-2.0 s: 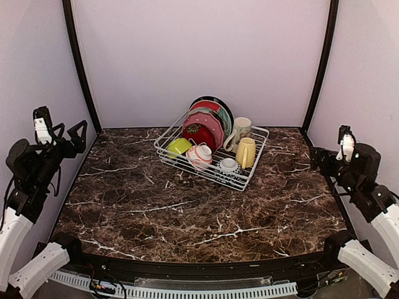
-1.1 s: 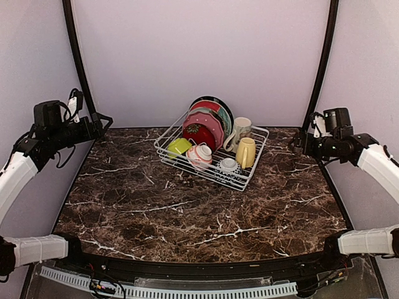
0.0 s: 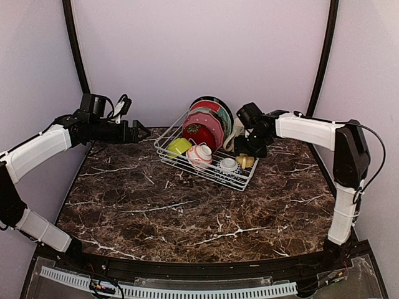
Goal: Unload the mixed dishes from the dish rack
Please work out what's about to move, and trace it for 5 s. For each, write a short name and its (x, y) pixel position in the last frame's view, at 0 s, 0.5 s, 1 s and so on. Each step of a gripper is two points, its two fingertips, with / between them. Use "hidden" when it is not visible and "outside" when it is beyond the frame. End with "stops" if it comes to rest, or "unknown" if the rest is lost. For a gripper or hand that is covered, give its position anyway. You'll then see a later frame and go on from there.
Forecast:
yellow mug: (246, 153) (246, 153) (244, 150) (242, 126) (221, 127) (210, 133) (203, 141) (176, 157) (131, 216) (114, 235) (113, 234)
robot's left gripper: (133, 136)/(150, 134) (134, 135)/(150, 133) (134, 135)/(150, 133) (139, 134)/(154, 132) (183, 142)/(188, 138) (196, 140)/(198, 136) (202, 134)/(202, 134) (178, 151)/(179, 151) (136, 215)/(138, 215) (122, 237)/(124, 238) (114, 237)/(126, 241)
robot's right gripper: (236, 154)/(253, 155) (242, 157)/(249, 158) (245, 154)/(248, 154) (245, 134)/(247, 135) (223, 132)/(224, 134) (216, 141)/(216, 143) (210, 149)/(210, 150) (210, 149)/(215, 159) (213, 142)/(233, 146) (223, 154)/(245, 156) (222, 152)/(243, 154)

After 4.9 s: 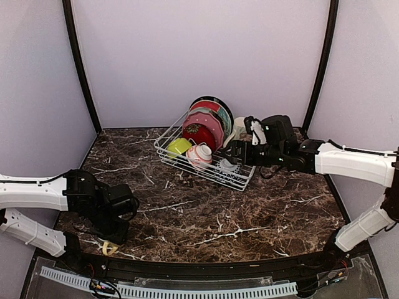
tall cream patterned mug: (239, 135) (239, 135) (239, 135) (239, 135) (239, 135) (239, 136) (243, 140) (238, 134) (221, 128) (203, 130) (193, 134)
robot's left gripper: (115, 238)/(126, 241) (110, 217)/(130, 224) (149, 137)/(174, 144) (153, 129)/(175, 138) (152, 134)/(173, 143) (154, 135)/(175, 143) (153, 135)/(174, 143) (158, 139)/(178, 144) (181, 150)/(185, 139) (186, 142)/(182, 130) (184, 137)/(182, 131)
robot's right gripper: (222, 152)/(243, 154) (222, 155)/(243, 156) (230, 152)/(254, 148) (238, 137)/(262, 133) (231, 121)/(253, 124) (234, 123)/(253, 127) (237, 124)/(255, 127) (243, 108)/(259, 115) (229, 111)/(238, 120) (208, 116)/(214, 124) (203, 120)/(205, 126)

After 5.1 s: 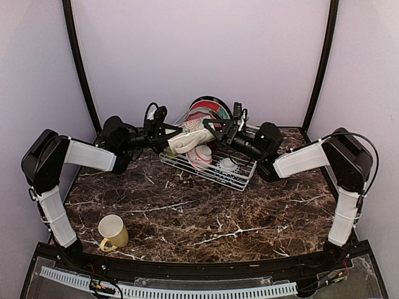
tall cream patterned mug: (191, 135) (181, 151) (156, 221) (143, 227) (139, 229) stops
red and white patterned bowl: (199, 157) (199, 157) (199, 157) (199, 157) (199, 157) (199, 157) (199, 157) (199, 157) (201, 156) (206, 153) (209, 151)
robot's left gripper: (183, 134)/(182, 131) (176, 141)/(177, 140) (162, 219)/(164, 220) (152, 228)/(154, 230) (147, 236)/(152, 241) (145, 209)/(163, 228) (155, 123)/(178, 133) (138, 113)/(161, 116) (137, 119)/(158, 121) (138, 119)/(159, 121) (141, 121)/(161, 123)
robot's right gripper: (204, 122)/(205, 129) (220, 128)/(228, 137) (238, 133)/(253, 138) (239, 137)/(255, 141) (239, 137)/(255, 141) (231, 145)/(249, 147) (200, 148)/(221, 146) (188, 153)/(208, 149) (187, 153)/(209, 148) (194, 149)/(210, 145) (199, 152)/(215, 147)

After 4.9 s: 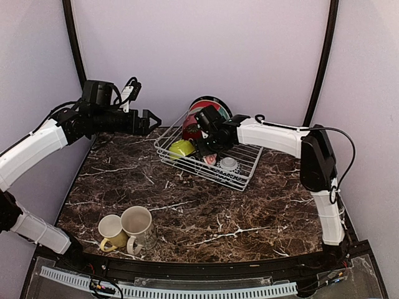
red and white patterned bowl: (208, 152) (213, 144) (208, 140) (193, 137) (185, 142) (182, 149) (189, 199) (182, 233) (181, 239) stops
robot's left gripper: (140, 120)/(160, 122) (146, 126)/(165, 127) (161, 133)/(175, 133) (175, 146)/(183, 143) (178, 147)/(178, 147) (174, 151)/(175, 151) (183, 202)/(184, 203) (175, 225)/(176, 226) (171, 228)/(174, 233) (185, 190)/(197, 212) (161, 118)/(181, 126)
robot's right gripper: (198, 151)/(214, 147) (206, 140)/(222, 138) (210, 135)/(223, 139) (197, 129)/(204, 137) (191, 135)/(198, 142) (216, 129)/(229, 137) (236, 134)/(254, 140) (235, 138)/(253, 143) (235, 140)/(253, 145) (225, 152)/(246, 152) (204, 147)/(225, 149)

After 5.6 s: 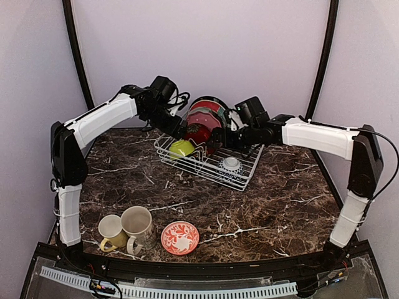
lime green bowl: (181, 149) (181, 149) (180, 148) (177, 146) (177, 140) (187, 132) (200, 146) (199, 167) (193, 189) (185, 216) (180, 232)
robot's left gripper: (168, 127)/(185, 136) (180, 135)/(194, 146) (179, 140)/(192, 152) (179, 139)/(189, 149) (176, 131)/(187, 141) (178, 109)/(192, 111) (195, 147)/(204, 141) (194, 145)/(200, 137) (155, 134)/(174, 130) (122, 125)/(145, 125) (123, 126)/(146, 126)
robot's right gripper: (207, 144)/(228, 147) (216, 150)/(237, 153) (217, 152)/(238, 154) (217, 150)/(237, 152) (217, 151)/(237, 154) (214, 151)/(233, 154) (209, 146)/(221, 147) (211, 151)/(211, 151) (218, 165)/(219, 165) (191, 209)/(192, 208) (188, 224)/(190, 221)

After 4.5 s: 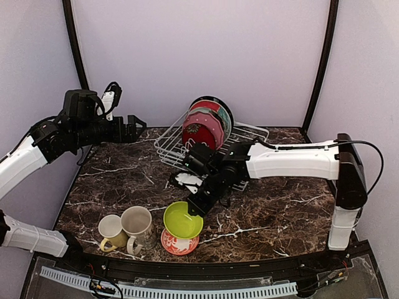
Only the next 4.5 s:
lime green bowl: (183, 220) (180, 233) stops
blue and white patterned bowl: hidden hidden hidden hidden (230, 169) (232, 171) (234, 174) (234, 174) (218, 165) (216, 167)
robot's left gripper: (122, 125)/(145, 126) (123, 126)/(146, 126) (121, 127)/(145, 127) (124, 134)/(147, 136) (125, 140)/(146, 142) (126, 142)/(147, 143) (140, 148)/(159, 147) (153, 153)/(170, 151) (151, 152)/(168, 150) (150, 153)/(166, 150)
robot's right gripper: (190, 213)/(191, 213) (187, 224)/(190, 221) (191, 209)/(201, 198) (216, 161)/(239, 157) (218, 161)/(237, 159) (225, 159)/(235, 158) (225, 158)/(236, 159) (225, 160)/(236, 161) (203, 153)/(215, 156) (204, 146)/(222, 152)

